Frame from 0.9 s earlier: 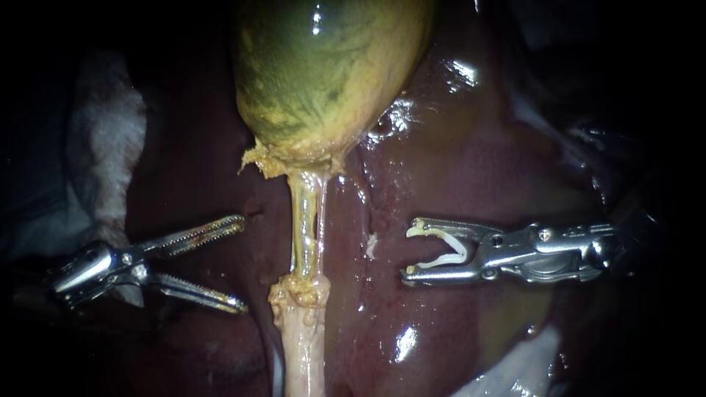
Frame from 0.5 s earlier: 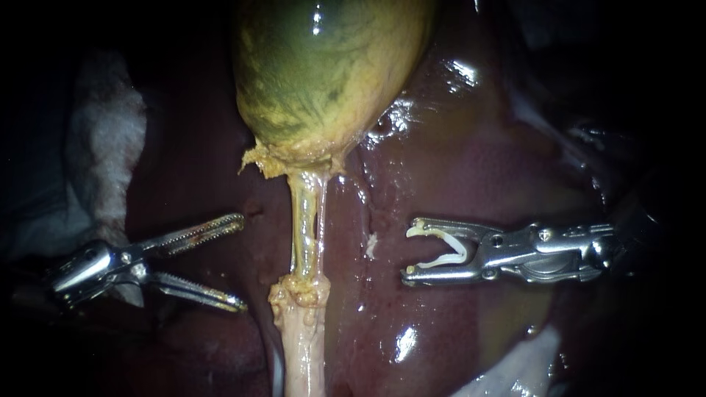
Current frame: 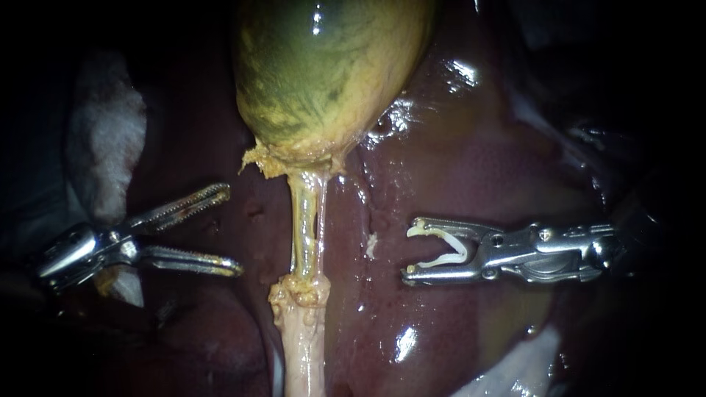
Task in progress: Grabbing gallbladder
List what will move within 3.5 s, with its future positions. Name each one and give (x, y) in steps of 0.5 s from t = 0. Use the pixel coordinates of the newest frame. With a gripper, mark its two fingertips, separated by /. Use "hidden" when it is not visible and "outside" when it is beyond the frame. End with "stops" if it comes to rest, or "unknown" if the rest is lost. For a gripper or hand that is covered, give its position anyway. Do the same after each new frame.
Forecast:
left gripper: (228, 190)/(242, 270) (242, 154)/(259, 214) (262, 144)/(276, 176) (271, 150)/(279, 163) (261, 151)/(266, 161) (248, 148)/(252, 158) (241, 137)/(245, 149) (237, 131)/(243, 144)
right gripper: (411, 224)/(403, 278) (411, 224)/(403, 278) (411, 224)/(403, 278) (411, 223)/(403, 277) (410, 219)/(401, 273) (407, 215)/(398, 268) (403, 212)/(394, 266) (400, 214)/(392, 268)

